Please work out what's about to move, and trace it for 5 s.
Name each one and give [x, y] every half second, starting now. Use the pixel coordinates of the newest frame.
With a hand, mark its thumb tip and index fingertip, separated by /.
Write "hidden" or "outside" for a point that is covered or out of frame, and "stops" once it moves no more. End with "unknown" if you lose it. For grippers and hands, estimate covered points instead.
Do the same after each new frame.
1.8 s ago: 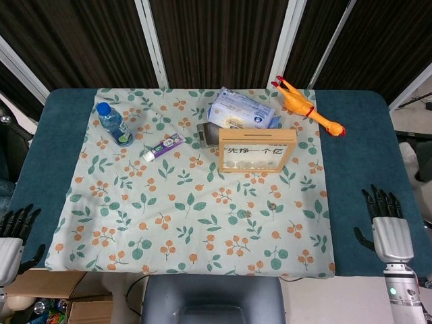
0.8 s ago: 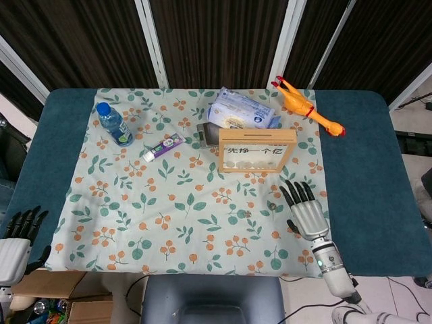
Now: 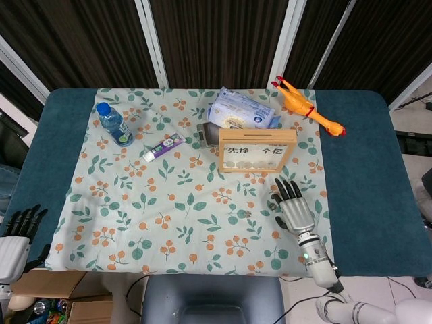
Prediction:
silver coin: [272, 206] [272, 206] [272, 206] [272, 207] [273, 208] [273, 209] [273, 208] [272, 200] [270, 190] hidden hidden
right robot hand: [277, 217]/[272, 197] [275, 216]/[272, 200] [275, 214]/[272, 202] [275, 214]/[272, 206] [275, 214]/[273, 208] [274, 212]/[273, 207] [274, 209]/[273, 206] [273, 201]/[272, 198] [270, 174]/[268, 171] [267, 142]/[265, 138] [266, 128]/[264, 124]

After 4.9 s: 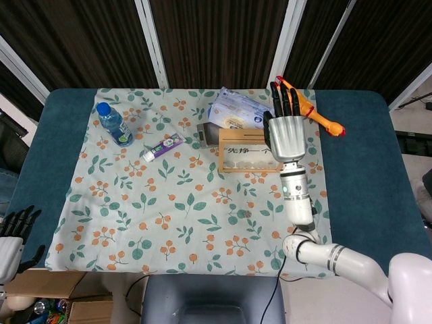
right robot hand: [266, 128]/[265, 124] [265, 129]/[264, 124] [262, 132]/[261, 127] [264, 128]/[263, 122] [286, 171]/[290, 126] [293, 232]/[284, 191] [262, 223]/[249, 189] [249, 221]/[239, 197] [248, 220]/[242, 205] [249, 219]/[246, 210] [249, 219]/[246, 211]

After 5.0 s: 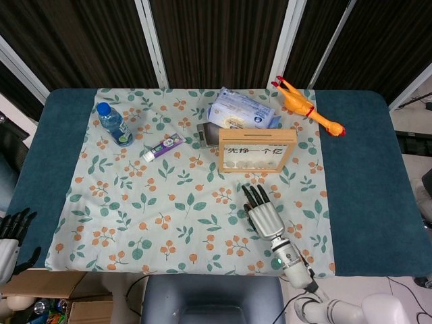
silver coin: [248, 214] [248, 215] [247, 216] [246, 215] [246, 214] [245, 213] [244, 204] [263, 147] [263, 126] hidden hidden
right robot hand: [249, 219]/[246, 211] [248, 217]/[246, 213] [248, 218]/[247, 213] [247, 217]/[245, 212] [246, 216]/[244, 211] [246, 214]/[244, 210] [244, 205]/[244, 201] [263, 149]/[263, 144] [263, 128]/[264, 124] [261, 132]/[261, 128] [260, 136]/[260, 126]

